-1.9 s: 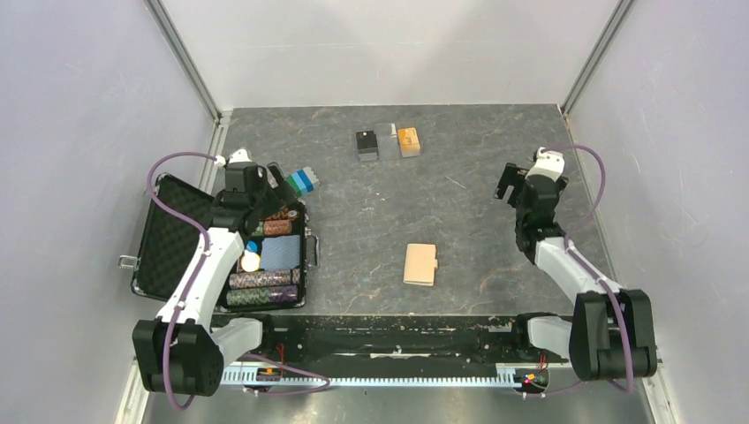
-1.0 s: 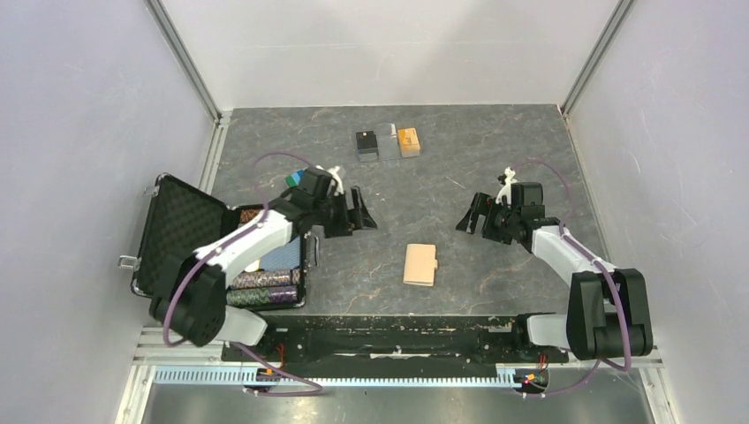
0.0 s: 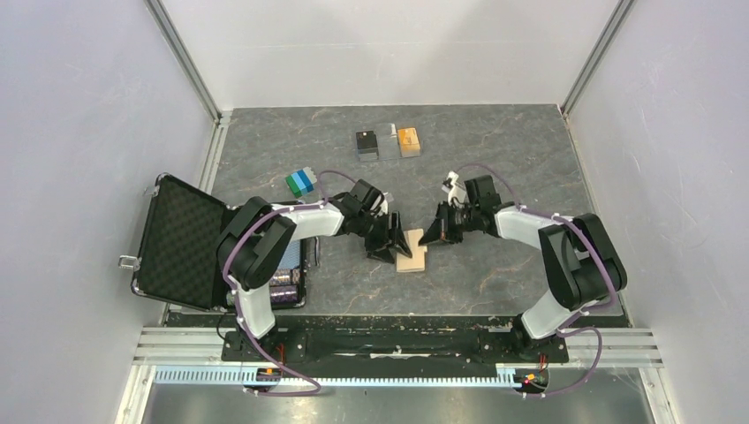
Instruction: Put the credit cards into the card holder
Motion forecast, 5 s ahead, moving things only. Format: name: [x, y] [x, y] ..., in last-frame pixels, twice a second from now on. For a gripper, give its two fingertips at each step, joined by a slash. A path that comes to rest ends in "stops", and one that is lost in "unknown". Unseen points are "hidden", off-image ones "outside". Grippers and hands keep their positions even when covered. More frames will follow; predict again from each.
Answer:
tan card holder: [411, 251] [415, 246] [419, 241] [420, 240] [418, 238] [419, 236] [420, 243] [422, 249] [423, 255] [425, 262] [423, 261]
robot's left gripper: [394, 260]/[410, 255] [367, 229]/[395, 226] [356, 235]/[385, 233] [379, 247]/[401, 242] [405, 247]/[410, 245] [390, 240]/[407, 235] [357, 233]/[376, 226] [345, 237]/[366, 228] [346, 240]/[368, 231] [366, 245]/[387, 235] [397, 242]/[413, 237]
robot's right gripper: [421, 242]/[421, 243] [419, 213]/[422, 212] [403, 245]/[419, 236] [440, 244]/[456, 244] [427, 247]/[428, 247] [426, 213]/[426, 213] [435, 250]/[435, 250] [438, 242]/[438, 242] [435, 270]/[443, 248] [435, 243]/[462, 226] [442, 275]/[458, 277]

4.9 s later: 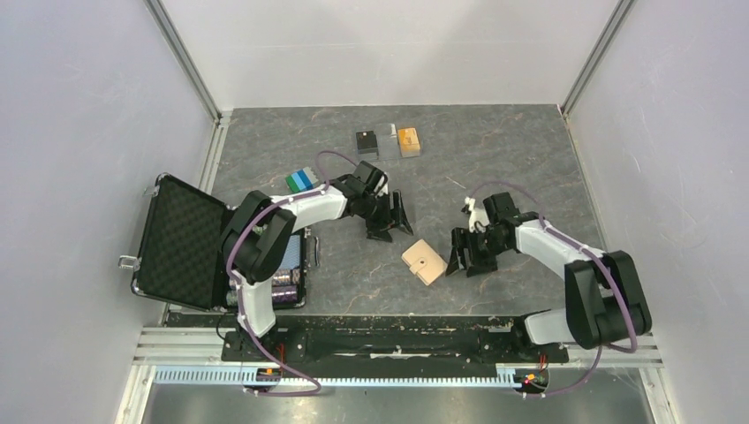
tan card holder: [425, 262] [418, 258] [410, 255] [401, 252] [399, 253] [398, 255] [399, 255] [401, 253] stops
robot's left gripper: [393, 240]/[412, 233] [398, 260]/[405, 258] [388, 275]/[405, 273] [367, 261]/[388, 257] [377, 250]/[388, 247] [384, 267]/[390, 265] [385, 265]/[387, 265] [386, 265]/[387, 265] [390, 258]/[391, 257] stops
robot's right gripper: [446, 273]/[465, 274] [432, 260]/[442, 263] [390, 230]/[403, 229] [410, 231]/[430, 229] [408, 250]/[422, 253] [395, 230]/[411, 229] [398, 256]/[419, 246] [401, 257]/[417, 246] [412, 245]/[413, 244] [424, 243]/[429, 242] [422, 242]/[441, 237]

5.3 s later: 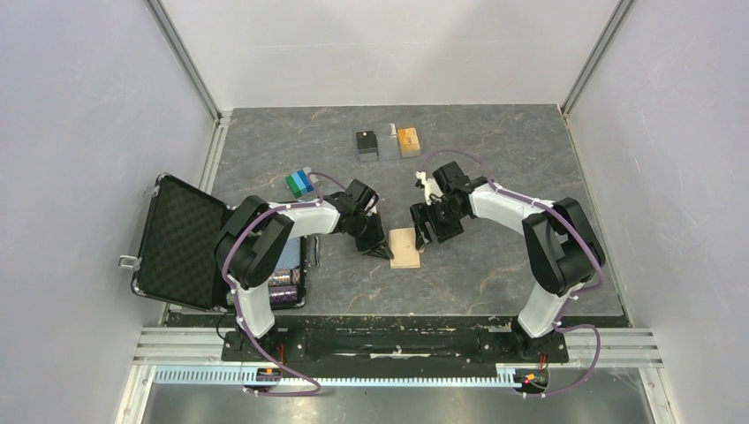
robot's left gripper: [391, 258]/[391, 258] [391, 258]/[391, 258] [386, 258]/[392, 256] [393, 238]/[408, 235] [395, 231]/[401, 230] [381, 240]/[388, 239] [379, 243]/[389, 241] [380, 245]/[392, 243] [388, 242]/[397, 240] [392, 243]/[397, 242] [409, 237]/[418, 235]
robot's right gripper: [417, 247]/[437, 241] [423, 245]/[433, 242] [427, 244]/[427, 244] [414, 232]/[415, 232] [404, 227]/[404, 227] [401, 223]/[401, 223] [407, 226]/[407, 226] [431, 235]/[432, 235] [444, 249]/[447, 248] [434, 228]/[455, 223] [425, 220]/[443, 216]

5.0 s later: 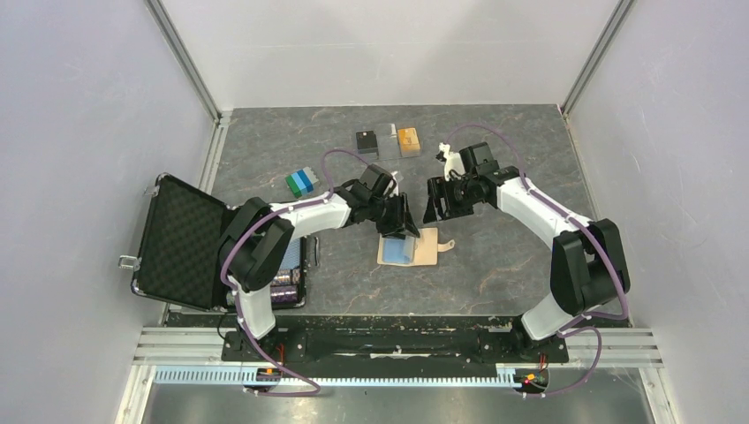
robot's left gripper: [410, 237]/[419, 235] [421, 252]/[431, 249] [419, 253]/[428, 251] [423, 253]/[423, 253] [421, 253]/[421, 253] [393, 243]/[393, 243] [392, 248]/[392, 248] [391, 250]/[391, 250] [391, 251]/[391, 251] [392, 260]/[392, 260] [378, 196]/[389, 191]
robot's right gripper: [425, 220]/[443, 217] [430, 219]/[436, 218] [433, 250]/[434, 250] [431, 229]/[432, 229] [430, 251]/[430, 251] [431, 251]/[431, 251] [434, 246]/[434, 246] [422, 241]/[423, 241] [422, 239]/[422, 239] [430, 253]/[430, 253] [425, 243]/[425, 243]

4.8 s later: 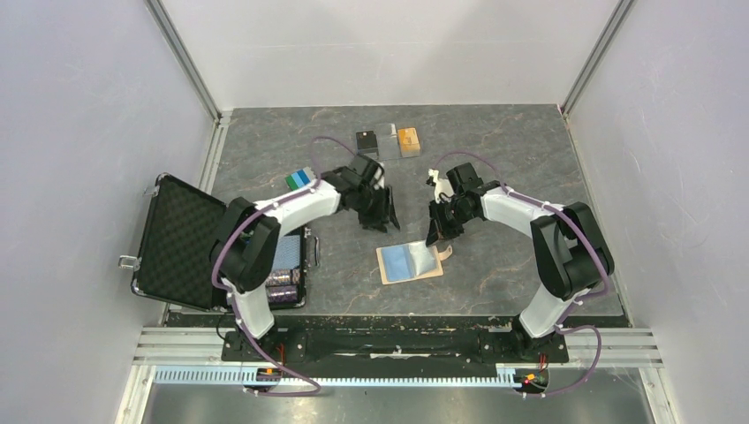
clear tray with card stacks: [387, 143] [387, 143] [386, 143] [377, 152] [372, 193] [370, 212] stops
orange credit card: [408, 139] [408, 139] [407, 139] [397, 146] [394, 188] [393, 207] stops
robot's left gripper: [386, 229]/[398, 227] [358, 145]/[370, 137] [353, 152]/[359, 149] [348, 160]/[348, 160] [338, 204]/[338, 204] [331, 205]/[341, 203] [371, 204]/[381, 202] [384, 214]/[388, 213] [386, 213]/[386, 213] [389, 211]/[391, 211] [397, 202]/[400, 202]
robot's right gripper: [427, 244]/[427, 244] [424, 244]/[424, 244] [424, 245]/[424, 245] [421, 238]/[422, 238] [420, 228]/[422, 228] [412, 222]/[422, 223] [403, 210]/[412, 211] stops

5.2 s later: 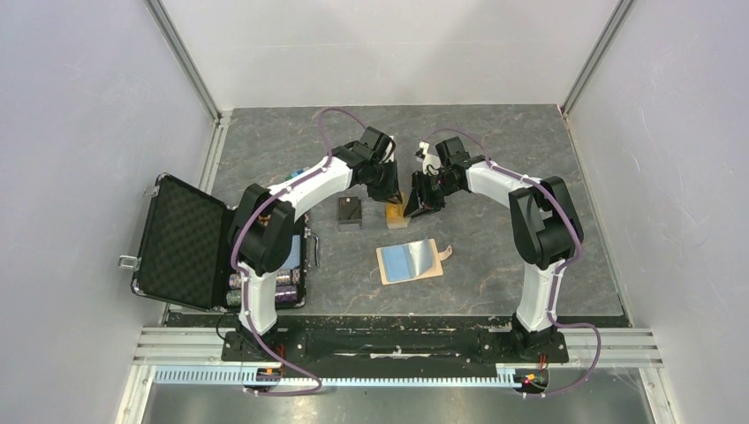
orange credit card: [394, 205] [392, 199] [386, 185] [391, 197] [393, 199] [404, 226] [417, 252] stops
robot's left gripper: [399, 202]/[401, 201] [400, 204]/[400, 204] [384, 186]/[384, 186] [388, 203]/[388, 203] [389, 203]/[389, 203] [379, 232]/[387, 227] [381, 259]/[381, 259] [378, 268]/[378, 268] stops
robot's right gripper: [406, 215]/[411, 215] [406, 213]/[413, 214] [408, 189]/[426, 190] [405, 203]/[411, 207] [399, 203]/[399, 203] [405, 224]/[405, 224] [424, 260]/[424, 260] [425, 260]/[425, 260] [422, 254]/[422, 254] stops

